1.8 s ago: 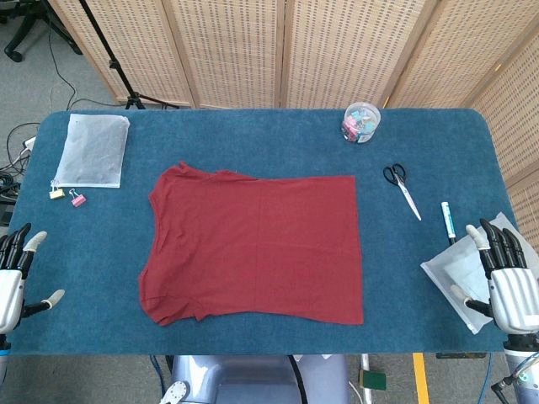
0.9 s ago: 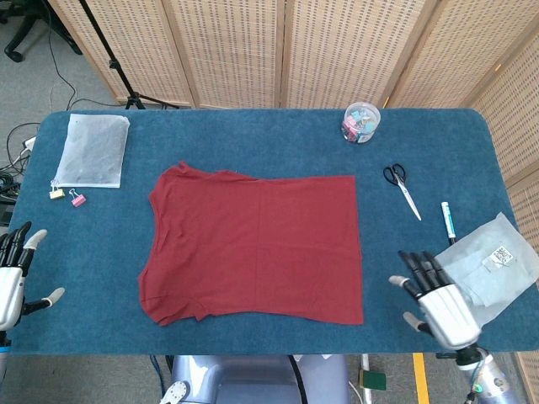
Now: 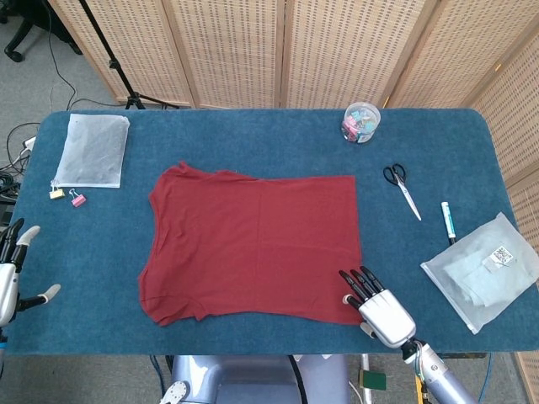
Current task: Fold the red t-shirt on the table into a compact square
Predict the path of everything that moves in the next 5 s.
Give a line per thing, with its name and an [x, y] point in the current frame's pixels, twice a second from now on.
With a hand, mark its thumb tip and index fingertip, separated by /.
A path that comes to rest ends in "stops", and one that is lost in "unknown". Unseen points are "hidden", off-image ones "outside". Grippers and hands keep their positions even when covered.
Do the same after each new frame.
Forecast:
left robot hand: [59, 285]/[39, 227] [60, 284]/[40, 226] [61, 285]/[41, 227] [66, 286]/[49, 229] [90, 295]/[88, 245] [129, 313]/[139, 283] [144, 316]/[154, 290] [149, 311]/[157, 291] [149, 302]/[155, 293] [148, 304]/[153, 298] [141, 314]/[145, 309]
right robot hand: [361, 325]/[344, 302] [357, 325]/[341, 306] [351, 318]/[342, 307] [346, 312]/[341, 309] [344, 310]/[339, 308] [346, 308]/[341, 305] [348, 306]/[343, 303] [349, 304]/[344, 302] [349, 303]/[344, 301] [348, 305]/[344, 303] [343, 328]/[338, 327]

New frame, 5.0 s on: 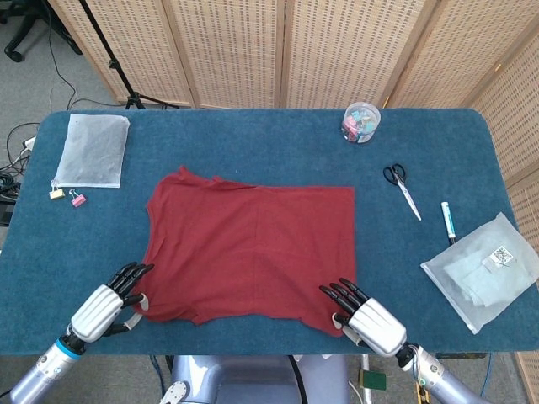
red t-shirt: [249, 252] [250, 279] [252, 300] [250, 287] [249, 273] [250, 265] [250, 261] stops
left robot hand: [141, 314]/[145, 309] [137, 351]/[142, 345] [132, 370]/[137, 365] [139, 331]/[144, 325] [148, 278]/[152, 272] [152, 249]/[155, 243] [156, 235]/[159, 229] [155, 231]/[157, 225] [154, 227]/[157, 221] [156, 223]/[161, 195] [162, 243]/[163, 195]
right robot hand: [343, 328]/[338, 327] [349, 365]/[343, 364] [357, 391]/[351, 388] [358, 335]/[353, 334] [354, 280]/[348, 279] [347, 252]/[342, 250] [345, 234]/[340, 231] [354, 242]/[345, 224] [379, 254]/[371, 199] [393, 273]/[388, 215] [393, 276]/[387, 217]

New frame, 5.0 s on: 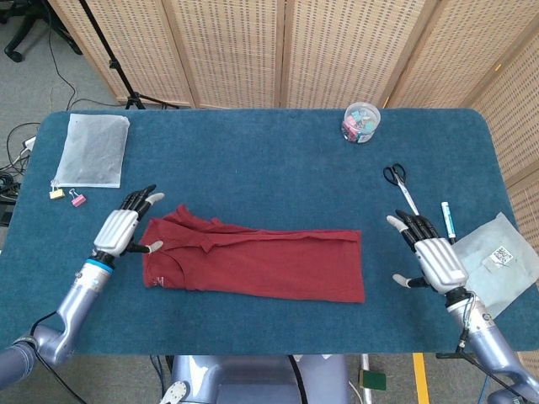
left robot hand: [162, 243]/[163, 195] [177, 245]/[183, 199] [190, 243]/[198, 198] [193, 228]/[201, 184] [196, 214]/[202, 170] [181, 215]/[187, 170] [150, 245]/[162, 201] [137, 257]/[152, 218] [136, 255]/[154, 221] [140, 254]/[156, 225] [142, 252]/[158, 229]

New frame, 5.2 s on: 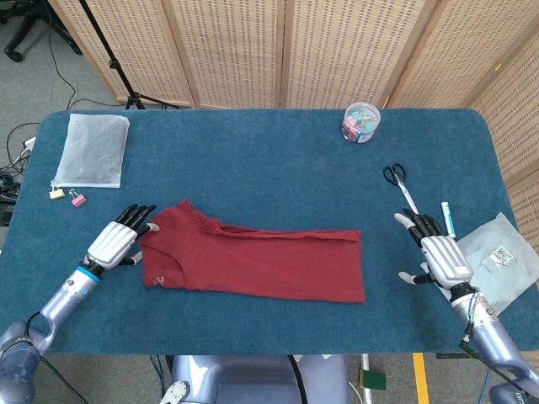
red t-shirt: [249, 258] [250, 258] [250, 258] [245, 257] [213, 253] [157, 247] [132, 245] [144, 244] [161, 245] [173, 247] [176, 247]
left robot hand: [143, 252]/[158, 229] [147, 249]/[162, 231] [152, 245]/[160, 236] [146, 240]/[152, 234] [111, 232]/[116, 225] [53, 225]/[58, 218] [29, 218]/[34, 210] [65, 212]/[71, 202] [126, 221]/[133, 213] [179, 238]/[186, 231] [200, 244]/[206, 238]

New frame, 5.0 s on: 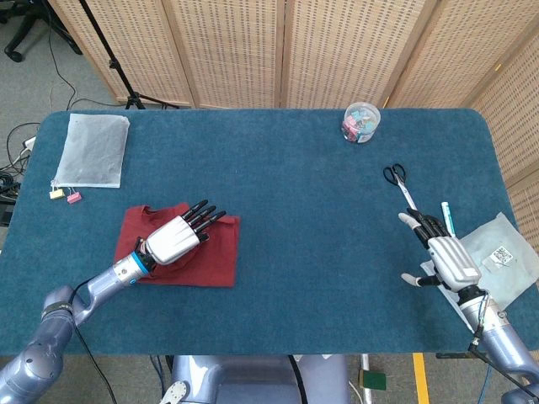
left robot hand: [200, 244]/[206, 238] [211, 247]/[219, 242] [216, 250]/[230, 239] [212, 248]/[237, 215] [196, 254]/[209, 229] [184, 259]/[194, 239] [185, 260]/[192, 247] [187, 264]/[191, 256] [192, 267]/[196, 261] [201, 275]/[206, 268] [209, 284]/[217, 270]

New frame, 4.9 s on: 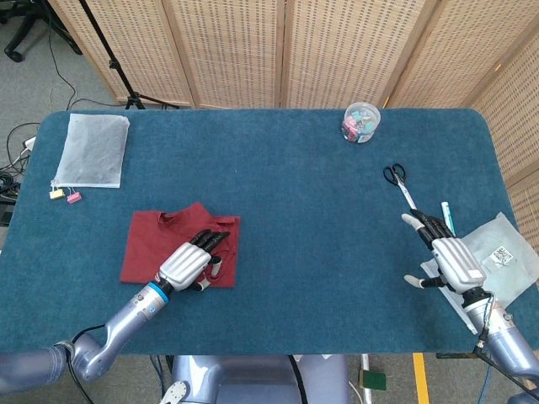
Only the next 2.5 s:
left robot hand: [209, 282]/[213, 275] [211, 293]/[233, 249] [210, 277]/[228, 229] [211, 289]/[231, 243] [207, 284]/[225, 236] [151, 261]/[154, 208]

